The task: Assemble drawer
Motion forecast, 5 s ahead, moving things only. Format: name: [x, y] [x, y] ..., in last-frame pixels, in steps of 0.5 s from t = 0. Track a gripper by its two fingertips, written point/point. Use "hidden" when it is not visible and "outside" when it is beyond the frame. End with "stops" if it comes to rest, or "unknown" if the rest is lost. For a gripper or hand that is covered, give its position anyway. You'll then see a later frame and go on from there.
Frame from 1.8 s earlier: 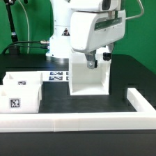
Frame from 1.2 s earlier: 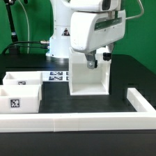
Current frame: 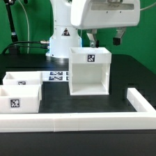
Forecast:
white drawer housing: [90, 71] [90, 71] [90, 71] [90, 71] [91, 71] [93, 71] [93, 70] [95, 74] [97, 80] [98, 81] [97, 82]
gripper: [96, 47]/[115, 45] [93, 43]/[117, 44] [94, 48]/[116, 49] [99, 53]/[121, 54] [102, 56]/[119, 56] [110, 56]/[111, 56] [110, 56]/[111, 56] [111, 58]/[112, 58] [116, 64]/[117, 64] [118, 65]/[120, 65] [120, 66]/[121, 66]

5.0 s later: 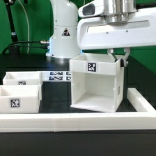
white drawer housing: [97, 82] [102, 81] [105, 81] [109, 82] [114, 83] [117, 86] [120, 89] stops
gripper: [120, 66]/[121, 66] [123, 65]/[125, 65] [121, 67]/[122, 67] [122, 67]/[123, 67] [123, 69]/[124, 69] [126, 72]/[127, 72] [130, 77]/[131, 77] [131, 77]/[133, 78] [128, 76]/[138, 77] [125, 72]/[138, 73] [103, 50]/[120, 45]

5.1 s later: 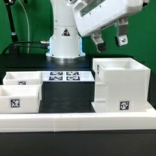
gripper: [103, 51]/[120, 45] [70, 53]/[97, 48] [63, 55]/[93, 49] [44, 64]/[71, 64] [42, 65]/[68, 64] [26, 79]/[53, 78] [25, 84]/[51, 83] [26, 90]/[52, 89] [29, 96]/[54, 96] [27, 99]/[52, 99] [38, 99]/[41, 99]

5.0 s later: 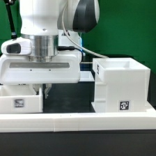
white drawer with knob: [20, 99] [20, 98] [28, 89] [29, 92] [39, 93] [47, 95] [54, 96] [59, 98] [63, 99] [68, 100] [72, 100]
gripper: [38, 99]/[41, 99] [39, 99]/[40, 99] [45, 90]/[46, 89] [44, 90]/[45, 90] [44, 89]/[45, 89] [45, 90]/[45, 89] [49, 91]/[49, 90] [50, 93]/[50, 92] [56, 94]/[56, 93] [61, 94]/[61, 94] [64, 95]/[64, 95]

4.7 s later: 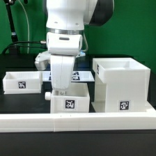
white drawer with knob: [69, 99] [73, 101] [77, 102] [79, 103] [83, 103] [89, 104] [93, 104] stops
gripper: [61, 95]/[61, 94] [66, 96]/[66, 96] [68, 97]/[68, 97] [70, 99]/[70, 98] [74, 100]/[74, 99] [74, 99]/[74, 99] [81, 100]/[80, 99] [81, 100]/[80, 96] [79, 87]/[77, 77] [58, 81]/[57, 71] [49, 93]/[48, 81]

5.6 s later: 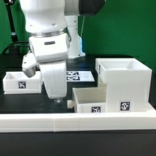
white drawer with knob: [93, 105] [106, 104] [115, 104] [116, 103] stops
gripper: [57, 102]/[55, 89] [71, 103]/[69, 90] [86, 102]/[84, 89] [77, 97]/[77, 84] [55, 81]/[59, 70] [54, 82]/[58, 71] [32, 73]/[47, 65] [31, 73]/[51, 66] [31, 74]/[53, 73] [33, 75]/[54, 73] [33, 82]/[55, 81]

